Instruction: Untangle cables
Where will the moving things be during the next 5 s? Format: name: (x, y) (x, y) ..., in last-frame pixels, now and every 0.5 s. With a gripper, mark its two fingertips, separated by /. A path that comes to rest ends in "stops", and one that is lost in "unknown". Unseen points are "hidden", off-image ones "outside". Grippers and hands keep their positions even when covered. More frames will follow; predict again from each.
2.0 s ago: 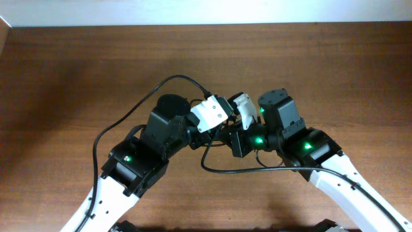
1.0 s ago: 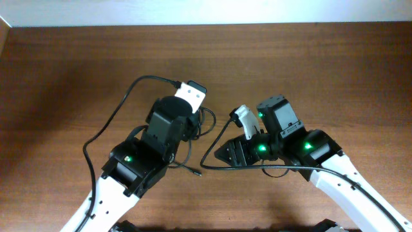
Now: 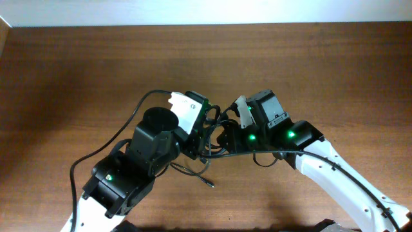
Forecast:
thin black cable with gold plug: (215, 131) (218, 133) (239, 124) (247, 116) (249, 116) (235, 108) (228, 110) (227, 113) (232, 113) (235, 110) (233, 106)
thick black cable: (210, 128) (213, 130) (231, 120) (243, 110) (244, 110) (233, 102) (226, 103) (225, 105) (229, 103) (230, 99) (229, 94)
black cable with silver plug: (202, 149) (205, 149) (232, 136) (238, 129) (237, 130) (226, 123) (220, 125) (219, 129) (223, 129) (223, 126) (221, 121)
robot's left gripper: (203, 116)/(203, 116) (174, 107)/(209, 123) (190, 115)/(223, 135) (187, 121)/(218, 150) (214, 102)/(241, 128) (227, 106)/(228, 107) (202, 104)/(202, 105) (213, 111)/(213, 112) (223, 109)/(223, 109) (214, 99)/(215, 99) (218, 97)/(218, 97)
robot's right gripper: (219, 140)/(230, 138) (225, 138)/(225, 138) (243, 126)/(243, 126) (255, 108)/(255, 108) (244, 120)/(244, 120) (239, 130)/(248, 125) (241, 137)/(248, 129) (239, 132)/(247, 122) (240, 126)/(240, 125) (241, 131)/(241, 131) (244, 139)/(245, 137)

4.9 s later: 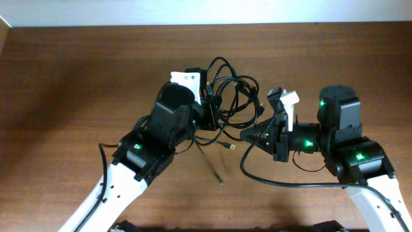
thin black cable with gold plug: (236, 106) (229, 105) (233, 111) (238, 117) (247, 138) (248, 153) (268, 167) (273, 169) (266, 178) (266, 176) (260, 159)
thick black cable: (230, 95) (224, 95) (227, 99) (227, 102) (232, 117) (239, 130) (253, 135) (257, 136) (248, 154) (246, 150) (240, 135)
black cable with silver plug: (221, 122) (219, 120) (221, 124) (222, 126) (226, 138) (229, 147) (243, 155) (248, 155) (240, 169) (238, 166) (233, 153)
robot's left gripper: (219, 98)/(220, 98) (207, 95)/(207, 95) (221, 104)/(221, 104) (212, 103)/(212, 103) (228, 120)/(228, 120) (226, 126)/(226, 126) (247, 133)/(251, 152) (212, 111)/(235, 144) (216, 112)/(232, 153) (247, 147)/(247, 147) (227, 121)/(227, 121)
robot's right gripper: (241, 135)/(241, 135) (245, 126)/(260, 121) (249, 126)/(267, 125) (249, 128)/(267, 127) (252, 126)/(270, 125) (258, 149)/(277, 130) (268, 138)/(268, 138) (284, 129)/(284, 129) (264, 153)/(264, 152) (255, 161)/(260, 150) (258, 150)/(272, 139)

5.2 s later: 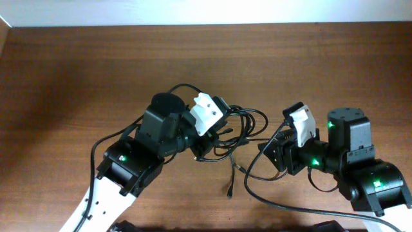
thin black cable with gold plug: (256, 150) (264, 157) (258, 132) (259, 134) (265, 138) (266, 143) (267, 148) (262, 158) (256, 163) (254, 161) (254, 151)
thick black cable: (237, 128) (240, 135) (243, 117) (250, 118) (259, 125) (257, 128) (255, 131) (252, 144) (249, 153) (248, 152) (241, 140)
black cable with silver plug: (230, 147) (232, 152) (232, 138) (240, 137) (248, 144) (250, 147) (251, 150) (248, 160) (245, 167) (244, 166) (240, 157)
robot's left gripper: (225, 122)/(225, 122) (235, 134)/(235, 134) (229, 112)/(229, 112) (240, 119)/(240, 119) (258, 128)/(258, 128) (227, 102)/(252, 126) (188, 97)/(222, 126) (229, 120)/(245, 159) (241, 142)/(245, 159) (243, 150)/(243, 150) (229, 129)/(229, 129)
robot's right gripper: (260, 146)/(275, 136) (282, 129)/(301, 124) (260, 141)/(271, 131) (254, 139)/(264, 129) (255, 139)/(264, 129) (255, 140)/(255, 140) (263, 137)/(263, 137) (261, 152)/(261, 152) (257, 159)/(257, 158) (256, 164)/(257, 155) (252, 176)/(259, 143)

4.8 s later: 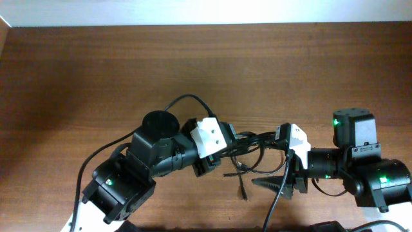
thin black cable with gold plug: (257, 155) (248, 144) (265, 151) (253, 123) (250, 116) (214, 121) (214, 123) (233, 126) (254, 124) (248, 116) (249, 119)
thick black cable: (245, 144) (235, 133) (243, 137) (228, 123) (210, 111) (166, 112) (187, 114) (233, 114) (255, 106) (230, 91) (205, 87)
black cable with silver plug: (243, 161) (236, 150) (238, 154) (223, 134) (209, 127) (164, 135) (181, 139) (219, 144) (240, 135) (218, 136) (194, 129)
robot's left gripper: (235, 137)/(235, 137) (225, 120)/(225, 120) (245, 135)/(245, 135) (197, 118)/(197, 118) (166, 96)/(166, 96) (131, 91)/(131, 91) (158, 88)/(158, 88) (239, 95)/(239, 95) (251, 99)/(251, 99) (178, 70)/(178, 70) (131, 58)/(131, 58)
robot's right gripper: (253, 180)/(258, 145) (253, 158)/(271, 137) (259, 134)/(285, 127) (266, 126)/(296, 124) (266, 123)/(296, 123) (270, 123)/(301, 123) (244, 131)/(262, 118) (241, 130)/(256, 115) (255, 117)/(282, 118) (275, 121)/(303, 127) (268, 125)/(293, 125)

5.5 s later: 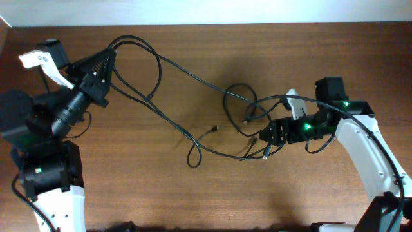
thin black cable with gold plug: (251, 122) (247, 125) (234, 116) (236, 109) (235, 108) (235, 109) (242, 114) (275, 115) (287, 115) (287, 119) (286, 123)
thick black cable: (181, 82) (173, 86) (183, 110) (175, 96) (184, 98) (181, 96) (177, 92) (173, 87) (179, 109) (186, 113) (191, 113)
black cable with silver plug: (170, 122) (167, 123) (162, 146) (159, 128) (170, 133) (169, 131) (166, 129) (161, 131) (161, 140) (164, 142) (168, 146)
robot's left gripper: (112, 52)/(112, 52) (114, 55)/(114, 55) (140, 78)/(140, 78) (134, 69)/(134, 69) (148, 70)/(148, 70) (148, 68)/(148, 68) (147, 62)/(147, 62) (119, 51)/(119, 51) (97, 80)/(108, 71) (124, 92)/(150, 86) (155, 96)/(183, 99)
robot's right gripper: (261, 136)/(282, 132) (253, 139)/(265, 129) (253, 118)/(269, 116) (255, 122)/(270, 116) (253, 111)/(269, 122) (216, 129)/(235, 146) (200, 144)/(208, 149) (269, 143)/(269, 143) (292, 143)/(292, 143) (293, 131)/(293, 131) (296, 119)/(296, 119)

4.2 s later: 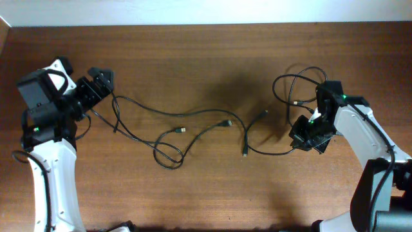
thin black cable with gold plug: (288, 117) (287, 120) (284, 133) (289, 156) (296, 147) (287, 115) (301, 94) (325, 80) (363, 71) (394, 70) (373, 76)
thick black cable: (182, 113) (188, 113) (195, 119) (204, 133) (207, 133) (205, 130) stops
black cable with silver plug: (162, 140) (166, 144) (168, 147) stops
robot's left gripper: (91, 89)/(112, 72) (144, 92)/(172, 92) (155, 99)/(183, 101) stops
robot's right gripper: (292, 145)/(292, 145) (302, 121)/(302, 121) (293, 133)/(293, 133) (290, 165)/(290, 165) (329, 171)/(329, 171) (291, 87)/(291, 87) (310, 89)/(310, 89) (344, 75)/(344, 75) (381, 59)/(381, 59) outside (381, 50)/(405, 70)

